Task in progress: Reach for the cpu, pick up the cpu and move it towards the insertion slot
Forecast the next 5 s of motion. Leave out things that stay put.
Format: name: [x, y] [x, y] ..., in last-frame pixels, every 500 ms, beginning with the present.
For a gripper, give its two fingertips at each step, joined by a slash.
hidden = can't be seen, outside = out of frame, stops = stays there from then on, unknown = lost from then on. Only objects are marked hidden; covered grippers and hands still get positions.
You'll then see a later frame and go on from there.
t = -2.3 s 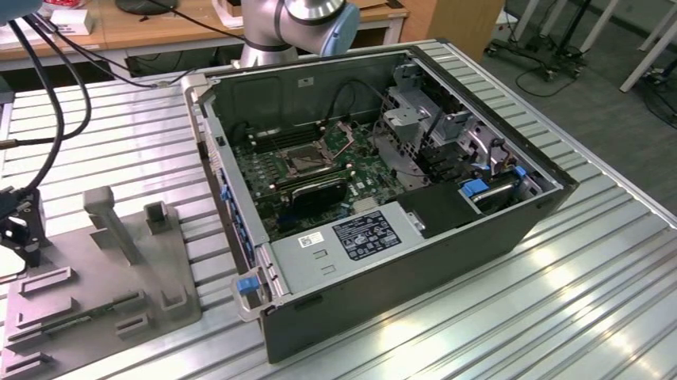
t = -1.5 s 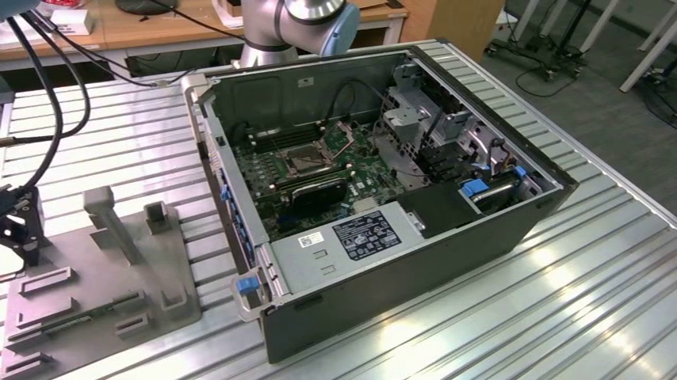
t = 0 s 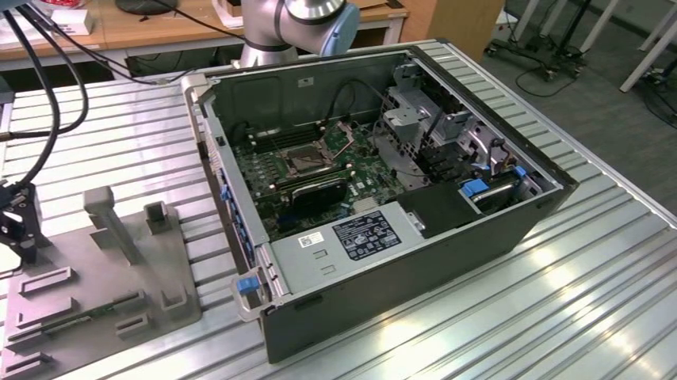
cpu chip: [27, 256] [26, 256] [25, 255] [24, 254] [23, 253] [22, 252] [20, 251] stops
black robot gripper: [33, 252]/[24, 260] [32, 251]/[23, 258] [30, 251]/[22, 257] [29, 250]/[21, 256] [28, 249]/[20, 255] [27, 248]/[18, 254] [26, 247]/[17, 253] stops

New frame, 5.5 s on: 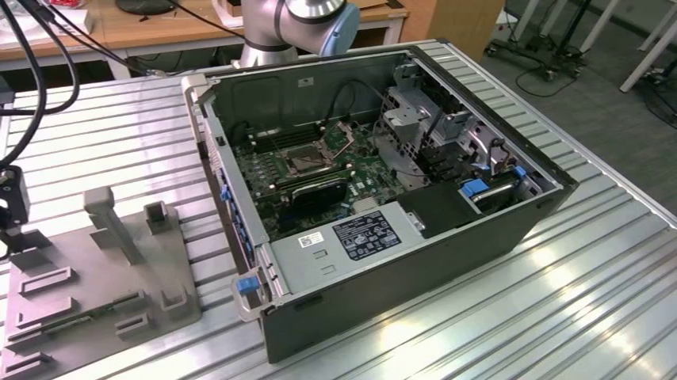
cpu chip: [15, 246] [14, 245] [13, 244] [13, 244] [12, 243] [11, 242] [10, 241] [9, 240] [8, 239] [6, 237] [4, 233]
black robot gripper: [20, 243]/[12, 248] [19, 242]/[11, 247] [19, 241]/[10, 247] [18, 241]/[10, 246] [17, 240]/[9, 245] [16, 239]/[8, 244] [15, 238]/[7, 243] [14, 237]/[6, 242] [13, 236]/[5, 241] [11, 234]/[3, 239] [9, 230]/[1, 235]

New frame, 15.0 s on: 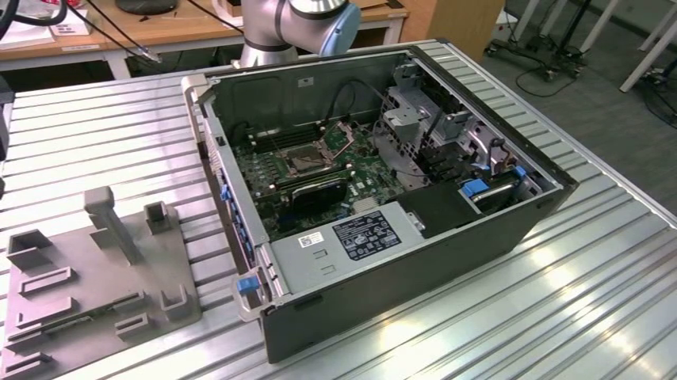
cpu chip: hidden hidden [0, 189] [1, 189] [3, 189] [5, 189] [7, 189] [8, 188] stops
black robot gripper: [1, 187]/[0, 191] [3, 187]/[0, 191] [4, 187]/[0, 191] [6, 187]/[0, 191] [8, 187]/[0, 191] [10, 186]/[1, 191] [12, 186]/[4, 191] [14, 186]/[5, 190] stops

